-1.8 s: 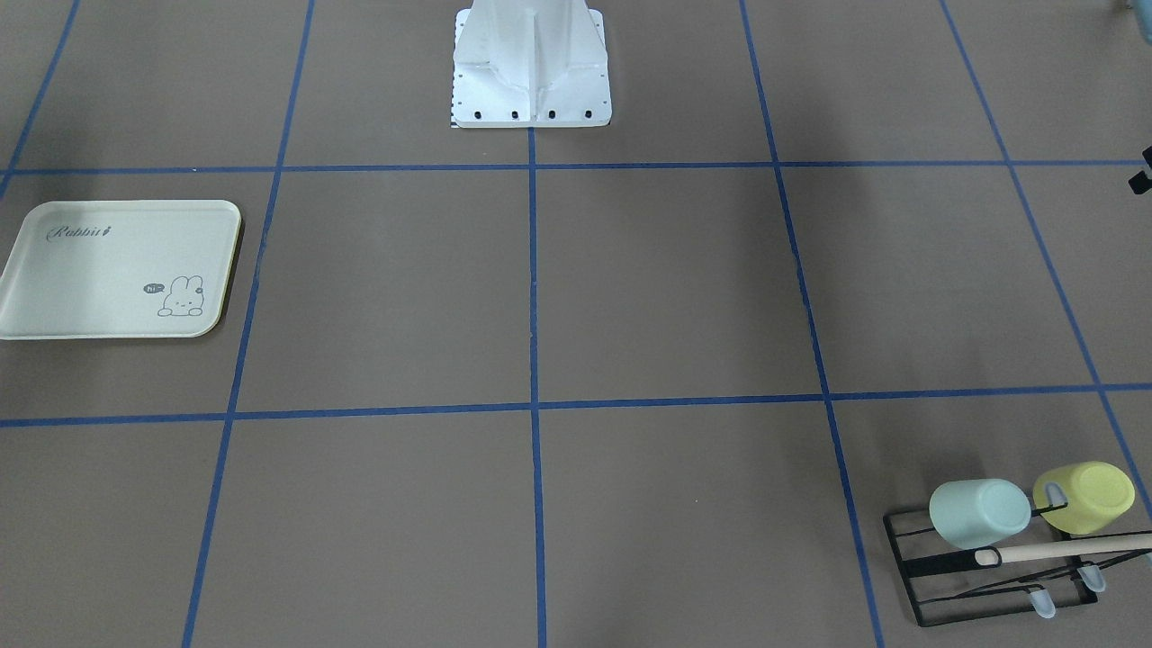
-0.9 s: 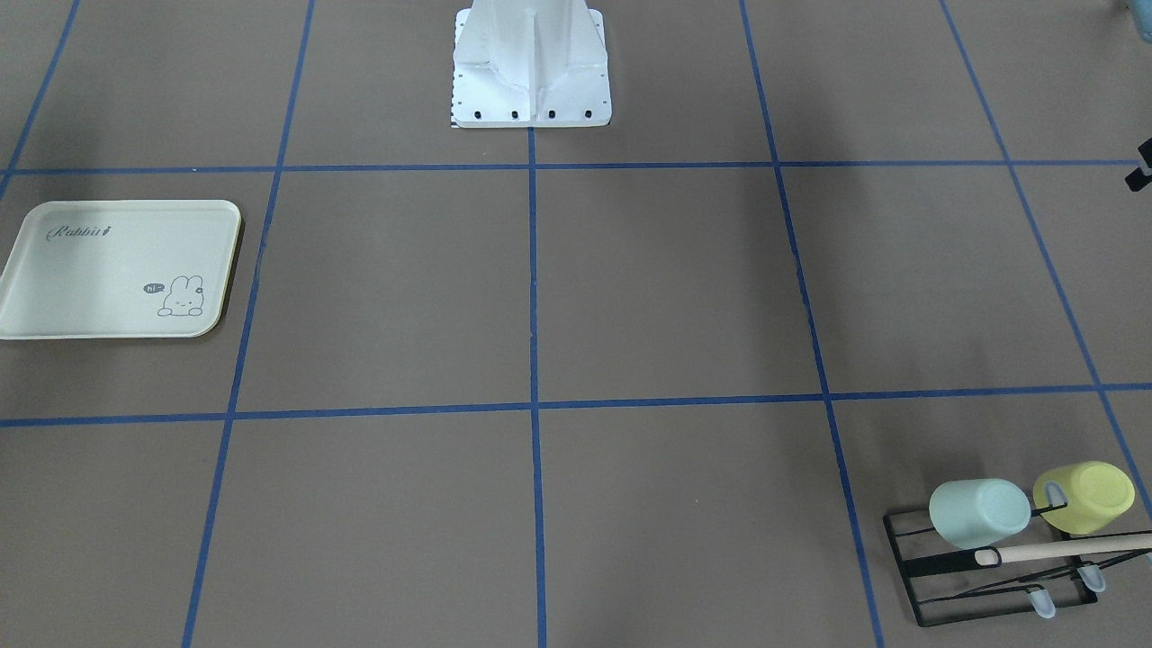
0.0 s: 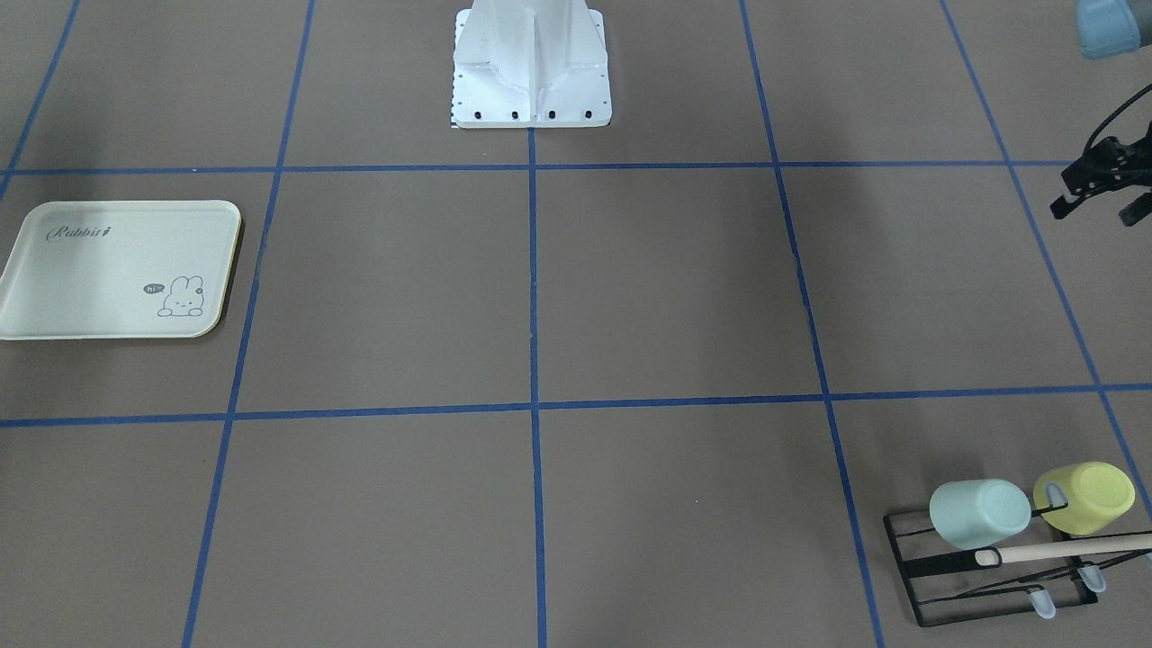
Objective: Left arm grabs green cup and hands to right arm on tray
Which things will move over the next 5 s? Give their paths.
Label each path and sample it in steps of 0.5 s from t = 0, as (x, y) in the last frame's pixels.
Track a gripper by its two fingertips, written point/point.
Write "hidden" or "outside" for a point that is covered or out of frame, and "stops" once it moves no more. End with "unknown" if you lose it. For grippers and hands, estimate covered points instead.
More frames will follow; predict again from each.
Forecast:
pale green cup: (979, 513) (979, 513) (979, 513) (979, 513) (979, 513) (979, 513) (979, 513) (979, 513) (979, 513) (984, 512) (1008, 505)
robot's left gripper: (1118, 222)/(1055, 215) (1040, 290)/(968, 283) (1005, 388)/(927, 384) (1009, 420)/(928, 416) (1011, 431)/(930, 429) (1016, 456)/(938, 454) (1020, 466)/(943, 465) (1020, 482)/(943, 483) (1025, 494)/(947, 495) (1034, 504)/(956, 504) (1024, 509)/(969, 510)

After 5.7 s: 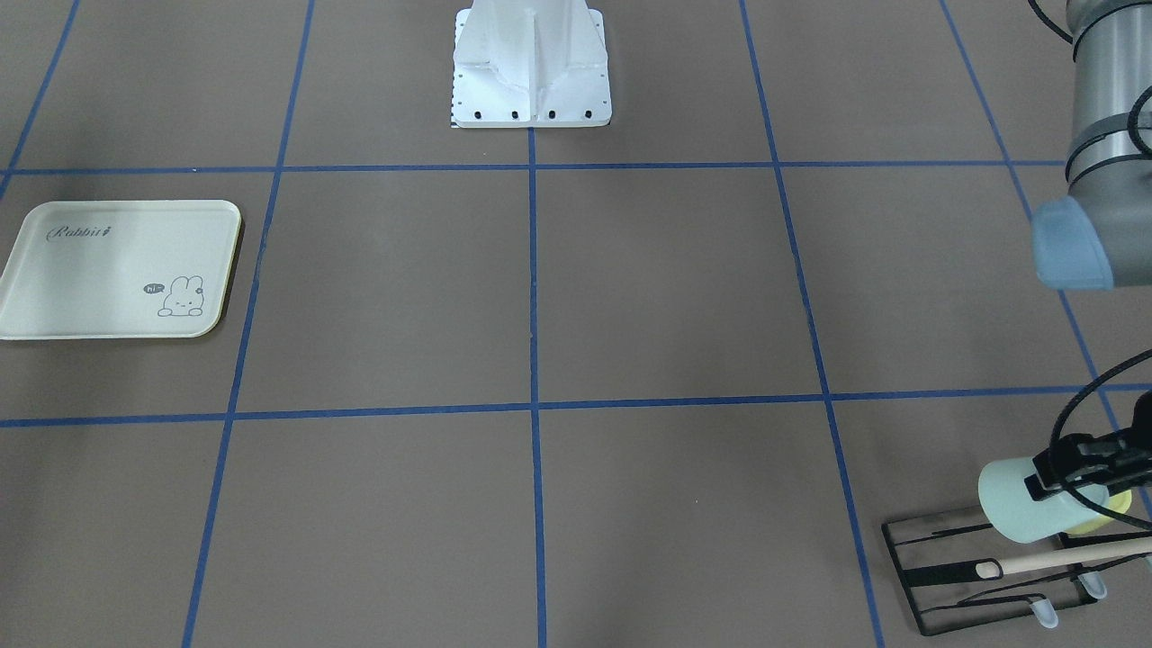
pale green cup: (1040, 497) (981, 396) (787, 285) (593, 174) (494, 82) (486, 48) (505, 33) (497, 22) (482, 16) (470, 12) (462, 10)
robot's left gripper: (1093, 488)/(1035, 490) (1036, 379)/(980, 379) (795, 241)/(746, 241) (629, 155)/(585, 145) (529, 83)/(501, 63) (533, 38)/(528, 12) (536, 35)/(539, 11) (522, 27)/(525, 5) (507, 18)/outside (492, 11)/outside (489, 17)/outside
robot's right gripper: outside outside (96, 291)/(23, 307) (236, 257)/(185, 275) (332, 161)/(301, 196) (378, 68)/(365, 121) (410, 21)/(412, 77) (421, 5)/(427, 65) (427, 6)/(435, 65) (434, 3)/(441, 57) outside/(445, 40)

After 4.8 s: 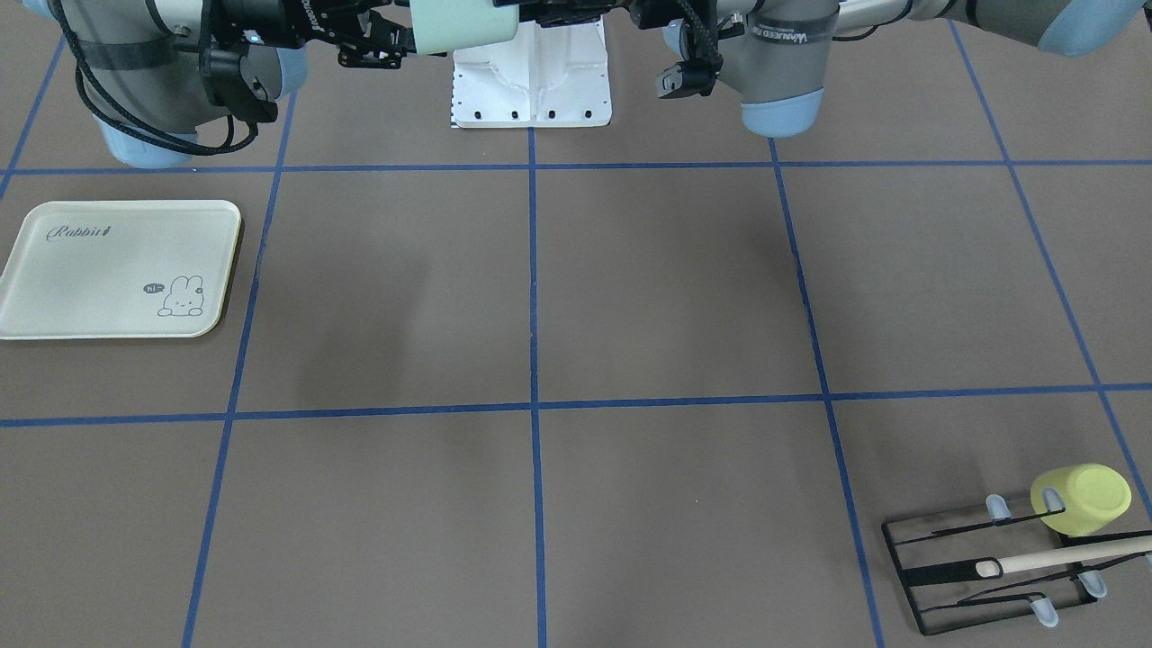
pale green cup: (463, 9) (461, 11) (423, 42) (380, 77) (337, 113) (224, 182) (137, 219) (83, 226) (92, 228) (97, 232) (99, 236)
robot's left gripper: (490, 14)/outside (489, 18)/outside (496, 22)/outside (508, 27)/outside (554, 105)/(548, 75) (660, 190)/(632, 171) (732, 241)/(685, 237) (765, 253)/(711, 255) stops
robot's right gripper: outside/(445, 45) (444, 8)/(446, 25) (443, 14)/(444, 17) (421, 21)/(422, 23) (345, 110)/(345, 112) (216, 202)/(215, 202) (94, 224)/(93, 224) (52, 230)/(50, 230) (75, 228)/(72, 228) (72, 232)/(70, 232) (76, 237)/(73, 237)

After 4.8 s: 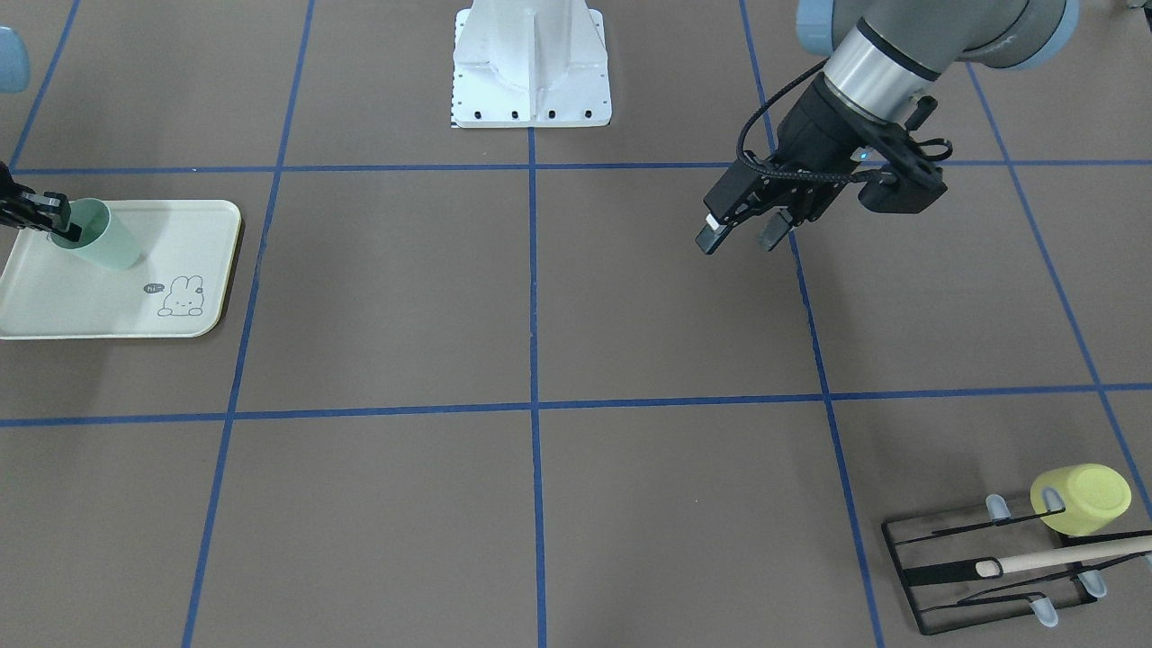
robot's left gripper: (760, 248)/(706, 249) (759, 247)/(704, 247) (781, 241)/(725, 240) (942, 236)/(870, 229) (1139, 206)/(1053, 196) outside outside/(1142, 132) outside/(1134, 128) outside/(1133, 134) outside/(1134, 139) outside/(1137, 142)
robot's right gripper: (76, 235)/(73, 235) (77, 239)/(63, 239) (61, 227)/(5, 228) outside outside outside outside outside outside outside outside

